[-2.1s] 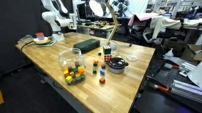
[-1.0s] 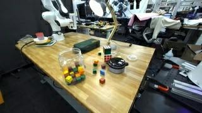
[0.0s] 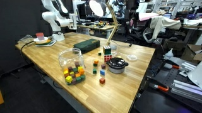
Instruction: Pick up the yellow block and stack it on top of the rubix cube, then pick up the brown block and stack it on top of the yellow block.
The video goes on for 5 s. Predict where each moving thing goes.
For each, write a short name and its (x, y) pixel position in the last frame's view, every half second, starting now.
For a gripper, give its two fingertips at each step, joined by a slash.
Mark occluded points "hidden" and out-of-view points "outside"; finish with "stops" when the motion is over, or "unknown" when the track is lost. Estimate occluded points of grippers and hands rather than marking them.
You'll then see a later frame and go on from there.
gripper: (135, 27)/(129, 28) (135, 31)/(129, 31) (134, 36)/(129, 37) (134, 41)/(129, 43) (134, 41)/(130, 43) (132, 50)/(129, 54) (130, 51)/(127, 55) (127, 52)/(123, 56) (126, 53)/(121, 57) (125, 54)/(120, 57) (123, 54)/(118, 58)

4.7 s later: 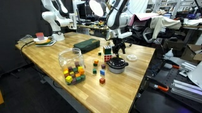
yellow block: (119, 58) (120, 58) (120, 57) (120, 56) (119, 49) (118, 43) (118, 38) (116, 38) (110, 39) (107, 40) (107, 42)
gripper: (124, 54)/(119, 57) (123, 55)/(118, 58) (123, 56)/(118, 59) (122, 58)/(120, 59) (122, 54)/(121, 55) (122, 42)/(120, 43) (119, 40)/(118, 41) (119, 40)/(117, 41) (111, 38)/(110, 39) (107, 41)/(106, 42) (106, 41)/(106, 43)

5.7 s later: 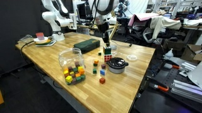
gripper: (108, 45)/(108, 46) (108, 46)/(108, 48) (108, 46)/(108, 47) (108, 45)/(108, 47) (109, 44)/(109, 48) (108, 40)/(108, 45) (109, 33)/(108, 37) (109, 36)/(110, 39) (108, 39)/(109, 41) (105, 54)/(106, 58) (105, 56)/(106, 60)

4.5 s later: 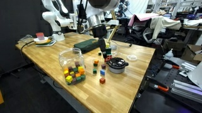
gripper: (105, 53)/(106, 57) (105, 56)/(106, 60) (105, 59)/(105, 64) (104, 70)/(103, 77) (105, 70)/(102, 77) (105, 72)/(101, 80) (106, 73)/(101, 81) (106, 74)/(101, 83) (106, 74)/(101, 82) (105, 75)/(99, 83) (103, 79)/(101, 82)

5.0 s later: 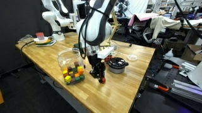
reddish-brown block: (103, 80) (101, 77) (102, 60) (104, 52) (105, 45) (104, 43) (102, 41) (100, 39) (101, 39) (105, 39) (106, 40)
gripper: (103, 79)/(101, 82) (101, 77)/(100, 79) (102, 60)/(100, 62) (106, 44)/(105, 46) (106, 45)/(105, 47) (99, 43)/(98, 44) (100, 40)/(99, 41) (101, 39)/(99, 40) (102, 38)/(100, 39) (105, 38)/(104, 40) (107, 40)/(105, 41)

